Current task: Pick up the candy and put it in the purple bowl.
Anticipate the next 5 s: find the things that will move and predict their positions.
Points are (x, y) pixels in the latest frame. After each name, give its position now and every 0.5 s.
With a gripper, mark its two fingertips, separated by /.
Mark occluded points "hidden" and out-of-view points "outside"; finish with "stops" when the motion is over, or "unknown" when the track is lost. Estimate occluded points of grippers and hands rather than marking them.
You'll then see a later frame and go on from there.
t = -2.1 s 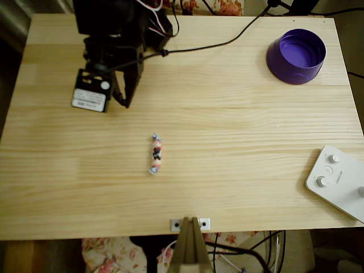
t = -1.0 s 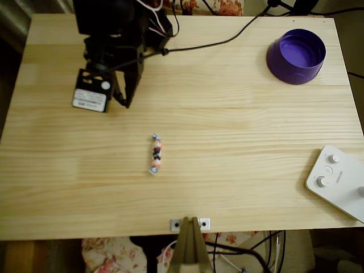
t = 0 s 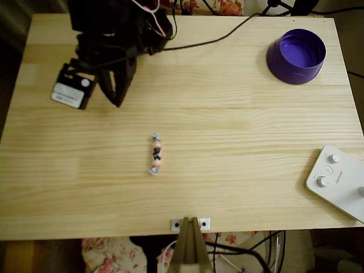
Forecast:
wrapped candy: (156, 154) (156, 154) (156, 154) (156, 154) (156, 154) (156, 154) (156, 154) (156, 154) (155, 154) (153, 153) (159, 143)
gripper: (118, 106)/(118, 106) (121, 108)/(120, 108) (116, 107)/(115, 107) (121, 113)/(121, 113) (139, 126)/(138, 126) (166, 136)/(159, 136) (167, 142)/(142, 144) (170, 157)/(144, 158) (167, 163)/(142, 164) (157, 161)/(133, 161) (160, 155)/(154, 155)

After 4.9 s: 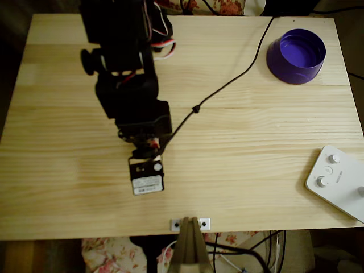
wrapped candy: (155, 150) (179, 116) (203, 83) hidden (297, 15) (305, 24) (307, 37) (302, 50) (300, 54) stops
gripper: (160, 155)/(154, 155) (154, 153)/(149, 153) (166, 119)/(159, 120) (264, 15)/(259, 22) outside/(297, 4) (305, 30)/(304, 35) (329, 27)/(328, 32) (328, 31)/(326, 47) (316, 50)/(316, 52) (238, 84)/(237, 84) (139, 113)/(138, 113)

